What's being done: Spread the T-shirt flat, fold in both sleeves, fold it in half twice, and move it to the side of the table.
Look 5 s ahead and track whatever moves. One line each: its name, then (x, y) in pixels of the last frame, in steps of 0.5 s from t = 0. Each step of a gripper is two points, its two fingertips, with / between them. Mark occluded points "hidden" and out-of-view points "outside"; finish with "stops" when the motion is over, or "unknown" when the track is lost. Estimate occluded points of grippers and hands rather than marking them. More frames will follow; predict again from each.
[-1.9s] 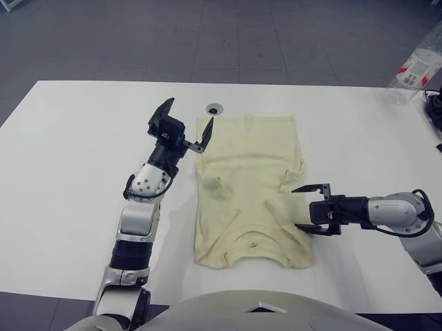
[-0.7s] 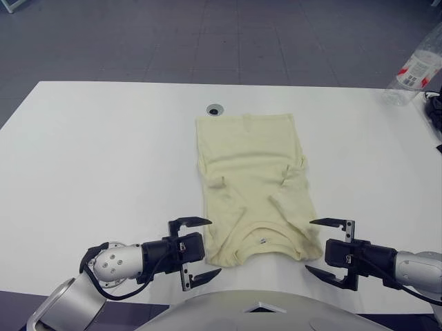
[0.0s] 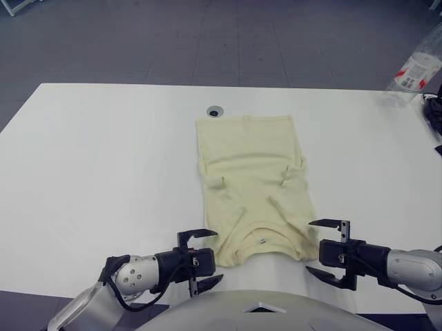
pale yellow T-shirt: (256, 189) (255, 190) (254, 190) (253, 195) (253, 199) (252, 204) (253, 207) (253, 195) (251, 180) (250, 184) (250, 188)
left gripper: (218, 234)/(224, 274) (223, 244)/(225, 264) (220, 250)/(220, 254) (219, 254)/(218, 260) (217, 259)/(216, 265) (213, 257)/(212, 263) (198, 229)/(198, 236) (192, 178)/(192, 183) (205, 139)/(205, 143) (205, 150)/(205, 154) (196, 167)/(195, 172)
right gripper: (308, 223)/(306, 266) (309, 220)/(307, 262) (301, 221)/(304, 255) (305, 230)/(308, 255) (309, 239)/(312, 254) (314, 243)/(317, 250) (325, 226)/(328, 234) (323, 187)/(324, 194) (307, 154)/(305, 160) (302, 164)/(299, 170) (313, 175)/(313, 183)

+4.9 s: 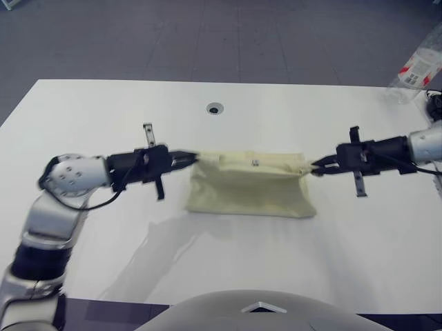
pale yellow T-shirt: (250, 184) (249, 206) (249, 228) (249, 204) (253, 197) (247, 207) (243, 219) (243, 224) (244, 224) (247, 217) (249, 208)
left gripper: (199, 154)/(198, 160) (183, 216)/(183, 222) (168, 277)/(167, 284) (169, 218)/(170, 223) (190, 177)/(192, 184) (156, 247)/(155, 253) (156, 288)/(157, 297) (163, 302)/(164, 311) (175, 296)/(174, 305) (185, 242)/(184, 250) (191, 184)/(192, 191)
right gripper: (311, 163)/(311, 171) (321, 222)/(323, 231) (331, 280)/(335, 290) (331, 212)/(330, 221) (325, 179)/(322, 188) (334, 228)/(335, 239) (329, 237)/(330, 246) (327, 234)/(329, 243) (327, 225)/(329, 234) (327, 216)/(328, 224) (323, 201)/(323, 209)

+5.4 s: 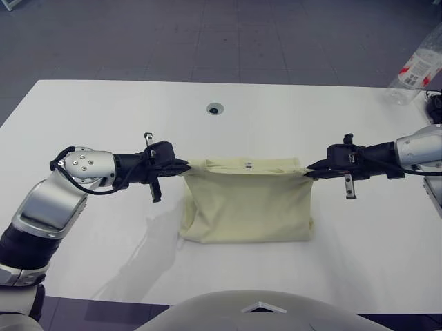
pale yellow T-shirt: (247, 201) (245, 199) (245, 199) (249, 194) (249, 193) (249, 193) (254, 198) (257, 209) (243, 223) stops
left gripper: (189, 163)/(191, 167) (189, 163)/(192, 167) (197, 146)/(205, 155) (191, 134)/(210, 154) (189, 136)/(210, 158) (188, 138)/(210, 161) (177, 124)/(203, 149) (159, 109)/(190, 133) (146, 126)/(176, 152) (161, 148)/(184, 178) (170, 151)/(192, 184)
right gripper: (306, 168)/(303, 174) (292, 163)/(289, 170) (278, 157)/(274, 170) (285, 136)/(274, 161) (288, 129)/(276, 157) (292, 123)/(278, 153) (299, 132)/(292, 165) (300, 164)/(306, 202) (279, 204)/(286, 252) (284, 123)/(266, 164) (256, 132)/(242, 163)

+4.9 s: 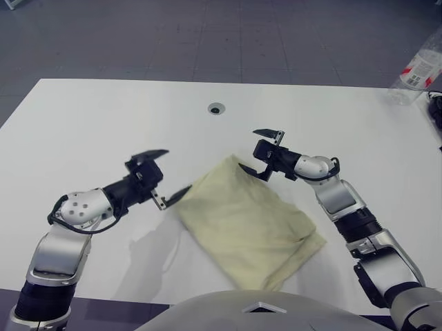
pale yellow T-shirt: (243, 223) (242, 218) (242, 215) stops
left gripper: (169, 151)/(192, 185) (175, 150)/(192, 182) (185, 162)/(194, 195) (200, 193)/(199, 231) (215, 225)/(203, 267) (217, 229)/(204, 271) (219, 233)/(206, 275) (223, 242)/(212, 276) (229, 253)/(222, 274) (226, 260)/(224, 266) (226, 258)/(224, 264)
right gripper: (252, 131)/(238, 163) (271, 135)/(257, 166) (285, 150)/(272, 184) (289, 183)/(283, 222) (294, 215)/(294, 260) (288, 209)/(286, 254) (283, 203)/(277, 248) (285, 198)/(277, 243) (291, 194)/(284, 237) (286, 229)/(292, 277) (282, 235)/(289, 265)

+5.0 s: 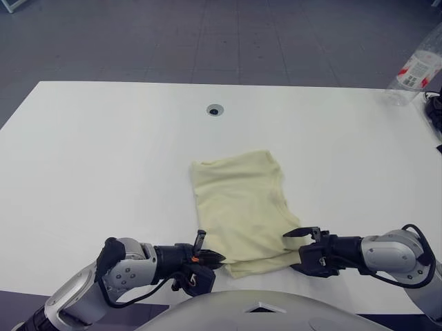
left gripper: (226, 258)/(224, 264) (222, 259)/(219, 265) (223, 254)/(221, 260) (218, 238)/(218, 244) (211, 217)/(211, 222) (203, 196)/(204, 201) (207, 179)/(211, 187) (202, 161)/(215, 181) (198, 152)/(219, 180) (187, 143)/(212, 166) (175, 134)/(205, 152)
right gripper: (282, 235)/(289, 265) (286, 239)/(289, 249) (295, 252)/(297, 260) (297, 244)/(297, 253) (292, 219)/(291, 229) (287, 194)/(284, 204) (287, 190)/(284, 204) (283, 165)/(278, 186) (282, 159)/(274, 190) (292, 127)/(274, 161) (303, 95)/(274, 131)

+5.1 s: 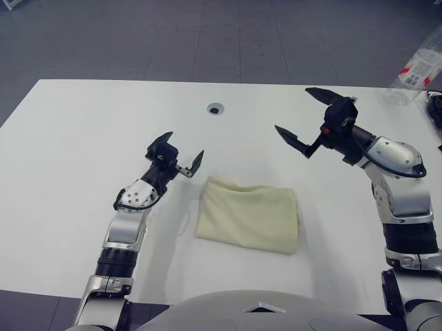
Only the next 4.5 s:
pale yellow T-shirt: (248, 216) (251, 215) (252, 213) (252, 212) (252, 209) (251, 206) (278, 186) (305, 165) (326, 168) (347, 171)
left gripper: (173, 132)/(204, 150) (213, 148)/(236, 176) (232, 154)/(250, 186) (219, 148)/(239, 174) (200, 137)/(223, 157) (171, 113)/(202, 123) (145, 102)/(177, 104) (119, 90)/(152, 85) (113, 85)/(150, 81) (107, 81)/(148, 77)
right gripper: (305, 89)/(274, 125) (285, 133)/(267, 167) (273, 160)/(263, 193) (274, 159)/(264, 193) (262, 154)/(252, 189) (235, 146)/(224, 183) (267, 139)/(249, 165) (299, 133)/(273, 148) (348, 97)/(312, 106) (396, 61)/(351, 64)

